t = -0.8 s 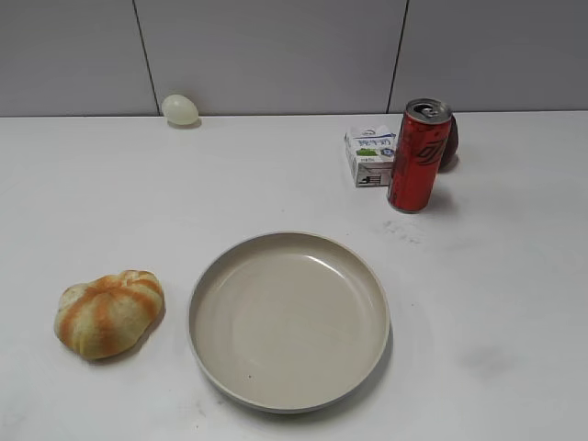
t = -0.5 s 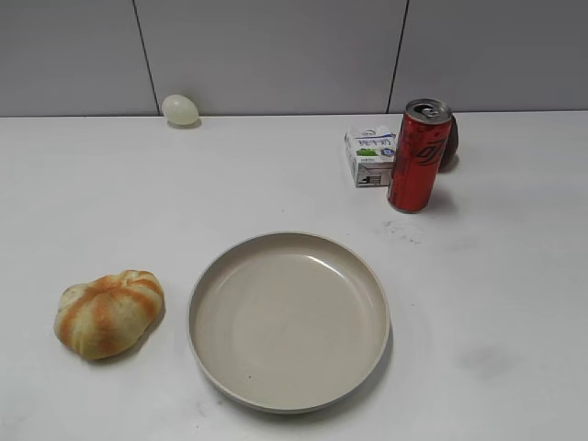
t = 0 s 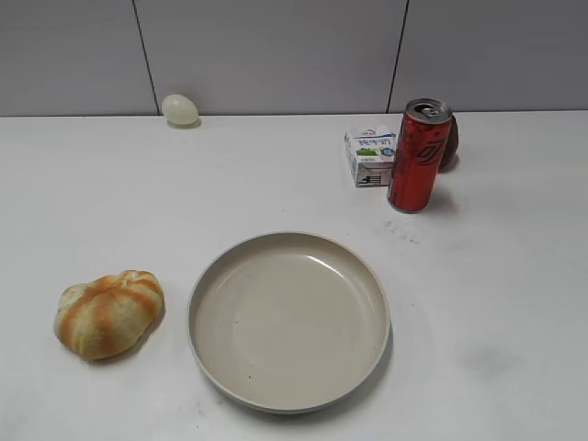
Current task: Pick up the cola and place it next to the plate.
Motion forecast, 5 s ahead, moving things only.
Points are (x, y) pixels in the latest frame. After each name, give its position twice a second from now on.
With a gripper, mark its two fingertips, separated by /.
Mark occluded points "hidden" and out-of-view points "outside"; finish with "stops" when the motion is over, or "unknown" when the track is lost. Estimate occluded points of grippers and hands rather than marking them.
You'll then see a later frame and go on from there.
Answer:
red cola can: (420, 155) (420, 155) (420, 155) (420, 155) (420, 155) (422, 153) (437, 131) (443, 167) (444, 232) (442, 262) (440, 266)
robot's right gripper: outside outside (515, 48)/(573, 52) (408, 74)/(457, 72) (405, 101)/(452, 98) (405, 128)/(446, 125) (416, 105)/(459, 102) (431, 131)/(482, 124) (429, 224)/(480, 216) (419, 242)/(467, 232) (397, 174)/(457, 164)

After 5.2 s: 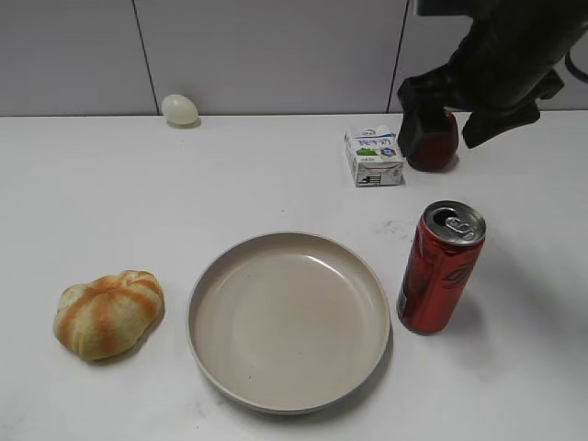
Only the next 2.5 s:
robot's right gripper: (417, 137)/(476, 132) (532, 109)/outside outside outside outside outside

